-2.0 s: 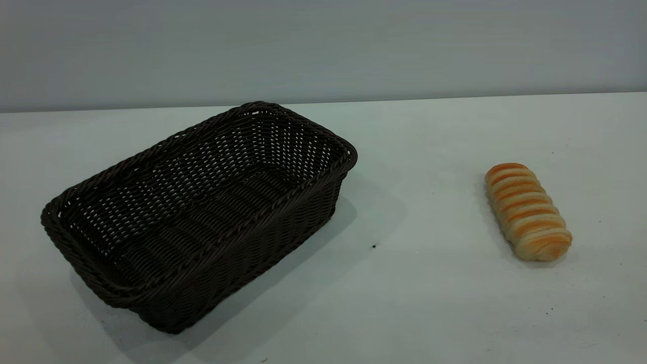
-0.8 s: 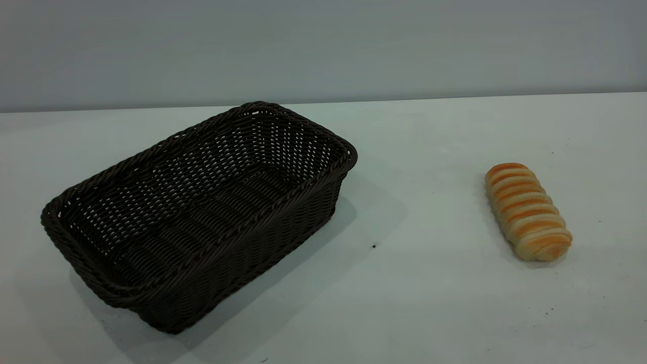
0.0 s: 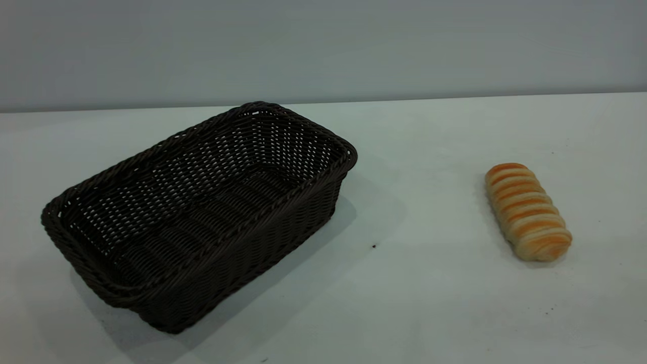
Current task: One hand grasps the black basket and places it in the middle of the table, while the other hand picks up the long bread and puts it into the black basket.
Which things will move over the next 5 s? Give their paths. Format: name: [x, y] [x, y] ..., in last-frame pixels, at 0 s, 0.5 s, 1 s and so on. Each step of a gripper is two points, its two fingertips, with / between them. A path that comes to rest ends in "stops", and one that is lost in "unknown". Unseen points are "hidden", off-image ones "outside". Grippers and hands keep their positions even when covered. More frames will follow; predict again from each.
black wicker basket: [202, 213] [202, 213] [202, 213] [202, 213] [202, 213] [226, 207] [272, 192] [285, 200] [277, 202] stops
robot's left gripper: outside outside [44, 241]/[99, 210] [48, 250]/[99, 219] [44, 266]/[92, 236] [133, 272]/[144, 265] [167, 201]/[178, 199] [181, 214]/[194, 212] [129, 171]/[166, 170] [46, 12]/[92, 9] outside
robot's right gripper: outside outside outside outside outside outside outside outside outside outside [544, 157]/[579, 156]

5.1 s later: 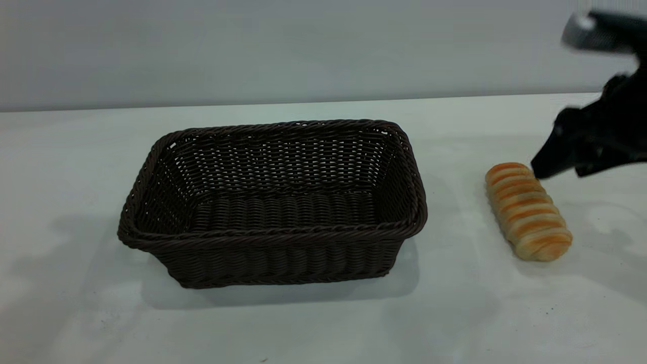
long ridged bread: [528, 211] [529, 210] [516, 53] [447, 115] [378, 178] [351, 203] stops
robot's right gripper: [540, 171]/[575, 169] [530, 219]/[554, 218] [517, 59]/[521, 59] [342, 127]/[363, 124] [586, 108]/[616, 102] outside outside stops

